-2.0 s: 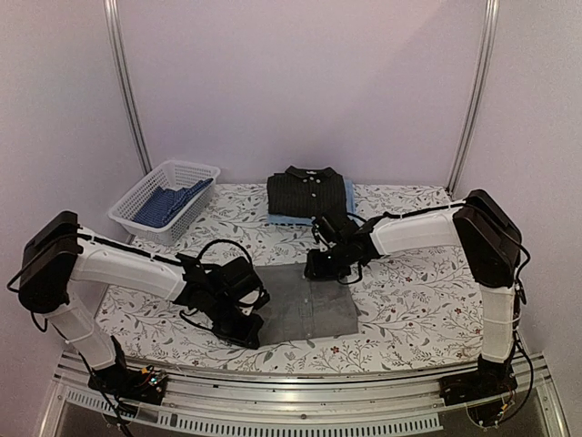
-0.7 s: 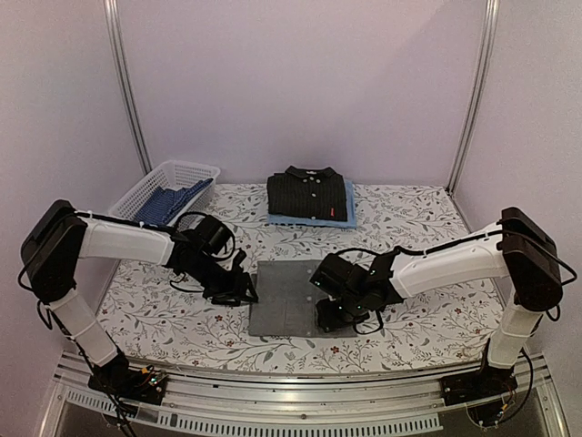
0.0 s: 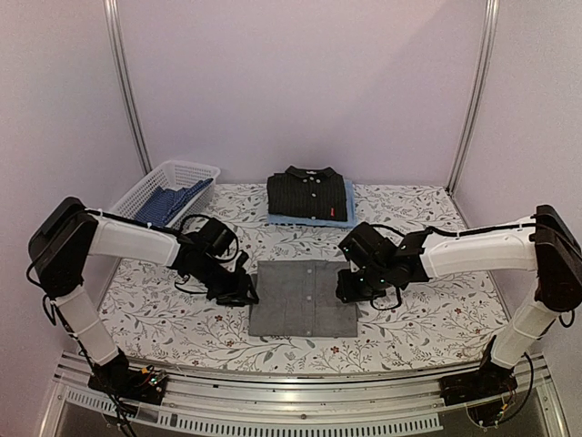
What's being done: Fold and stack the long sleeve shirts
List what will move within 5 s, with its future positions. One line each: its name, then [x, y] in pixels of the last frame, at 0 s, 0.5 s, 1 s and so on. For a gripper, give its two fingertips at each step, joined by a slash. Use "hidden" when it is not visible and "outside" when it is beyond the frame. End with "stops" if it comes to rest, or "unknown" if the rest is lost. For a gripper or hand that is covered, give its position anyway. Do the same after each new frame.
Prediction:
grey button-up shirt: [304, 299] [304, 299] [302, 299] [289, 297] [269, 288] [241, 263] [227, 253] [226, 253] [226, 250] [229, 244] [231, 243]
robot's left gripper: [245, 304]/[257, 301] [248, 302]/[259, 300] [259, 302]/[260, 302] [243, 291]/[243, 291] [230, 276]/[230, 276] [228, 230]/[228, 229] [231, 220]/[231, 220] [227, 221]/[228, 221] [226, 218]/[226, 218] [234, 204]/[234, 204] [242, 211]/[242, 211]
robot's right gripper: [338, 293]/[349, 292] [347, 303]/[350, 303] [343, 301]/[352, 301] [331, 283]/[340, 283] [315, 294]/[318, 293] [264, 282]/[267, 283] [239, 276]/[244, 277] [244, 271]/[251, 273] [246, 257]/[248, 258] [229, 262]/[230, 263] [241, 266]/[245, 269]

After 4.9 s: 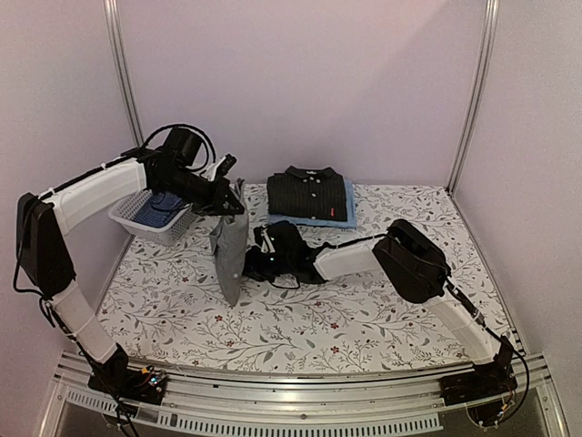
grey button-up shirt: [231, 243] [243, 248] [278, 264] [291, 269] [290, 269] [290, 269] [290, 269] [290, 278] [288, 308] [287, 326] [287, 326]
robot's left gripper: [242, 211]/[242, 211] [247, 213]/[247, 213] [333, 251]/[349, 251] [245, 244]/[260, 240] [240, 278]/[252, 275] [244, 291]/[250, 289] [242, 301]/[250, 299] [245, 308]/[245, 308] [233, 350]/[233, 350] [219, 345]/[237, 344] [218, 265]/[244, 259]
robot's right gripper: [235, 266]/[238, 268] [273, 255]/[281, 259] [352, 220]/[370, 229] [332, 264]/[352, 267] [329, 283]/[345, 284] [332, 296]/[344, 296] [333, 298]/[339, 299] [336, 306]/[336, 306] [338, 359]/[338, 359] [332, 352]/[353, 350] [343, 270]/[374, 277]

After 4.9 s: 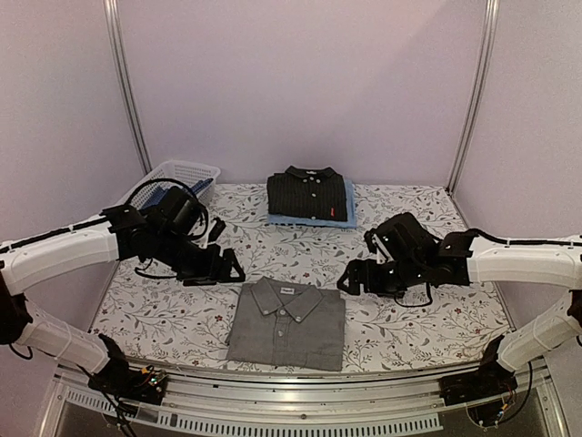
black pinstriped shirt: [307, 194] [307, 194] [307, 194] [307, 194] [307, 194] [304, 202] [295, 221] [288, 238] stops
light blue shirt: [312, 204] [312, 204] [312, 204] [312, 204] [312, 204] [309, 212] [301, 230] [294, 247] stops
robot's left gripper: [217, 282]/[244, 278] [234, 232]/[254, 223] [250, 225]/[261, 219] [259, 225]/[269, 218] [270, 220]/[277, 215] [274, 222]/[274, 222] [257, 251]/[258, 250] [245, 263]/[254, 258] [223, 263]/[241, 254] [221, 300]/[239, 294] [231, 328]/[251, 324]
robot's right gripper: [339, 284]/[370, 288] [357, 232]/[380, 244] [358, 209]/[369, 220] [351, 216]/[360, 226] [347, 215]/[354, 221] [348, 223]/[348, 223] [340, 251]/[340, 252] [336, 262]/[341, 267] [349, 267]/[365, 278] [342, 302]/[363, 310] [327, 321]/[350, 330]

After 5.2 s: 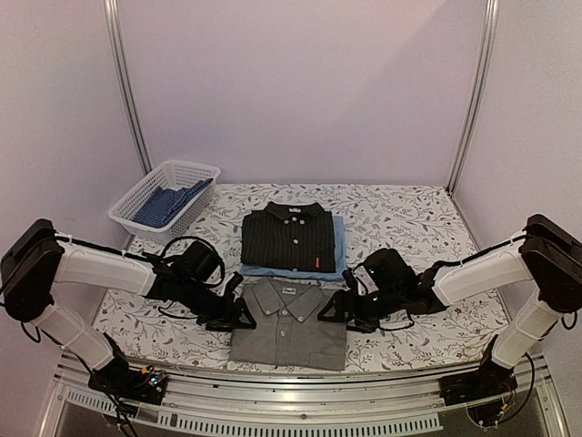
grey button-up shirt: [289, 326] [287, 328] [287, 328] [286, 313] [286, 269] [288, 224] [290, 229] stops
robot's left gripper: [238, 329]/[255, 326] [249, 331]/[251, 331] [251, 329]/[253, 328] [251, 313]/[253, 312] [257, 267]/[259, 267] [260, 220]/[262, 219] [254, 238]/[257, 237] [242, 231]/[253, 227] [237, 227]/[247, 224] [228, 227]/[244, 223] [204, 227]/[227, 220]
robot's right gripper: [319, 319]/[340, 327] [327, 327]/[332, 328] [326, 326]/[326, 326] [322, 308]/[322, 308] [314, 258]/[314, 258] [319, 209]/[320, 209] [327, 224]/[328, 224] [333, 212]/[344, 214] [308, 238]/[316, 239] [305, 245]/[323, 248] [253, 252]/[283, 250]

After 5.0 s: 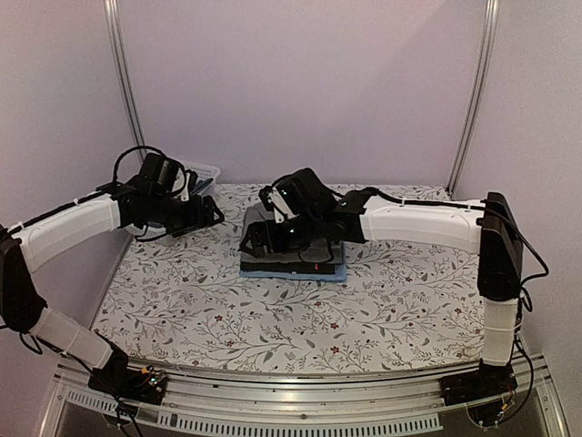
grey button-up shirt: [290, 232] [290, 232] [294, 231] [317, 224] [358, 213] [388, 207] [399, 207] stops
black pinstriped shirt: [288, 240] [289, 240] [291, 239] [313, 232] [355, 221] [386, 215] [397, 214] stops
light blue shirt: [294, 249] [294, 248] [296, 248] [317, 241] [360, 230] [391, 223] [402, 222] stops
robot's left gripper: [199, 225]/[223, 218] [172, 203]/[197, 191] [178, 209]/[203, 197] [182, 211]/[206, 199] [184, 212]/[209, 200] [186, 213]/[211, 201] [191, 218]/[216, 206] [194, 219]/[219, 208] [197, 220]/[222, 210] [202, 222]/[227, 211] [229, 213]/[255, 210]
robot's right gripper: [241, 250]/[271, 247] [199, 264]/[226, 256] [210, 263]/[236, 260] [234, 246]/[260, 250] [283, 229]/[306, 237] [318, 221]/[339, 229] [332, 221]/[353, 229] [338, 199]/[359, 208] [395, 203]/[413, 219] [398, 202]/[416, 219] [375, 186]/[397, 196]

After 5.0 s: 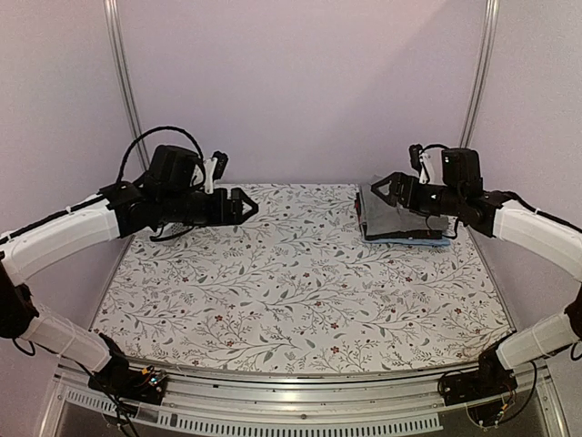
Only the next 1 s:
robot's left gripper: [230, 212]/[257, 209] [234, 202]/[262, 201] [227, 195]/[255, 196]
robot's right gripper: [373, 188]/[396, 197] [395, 186]/[418, 192] [398, 185]/[422, 191]

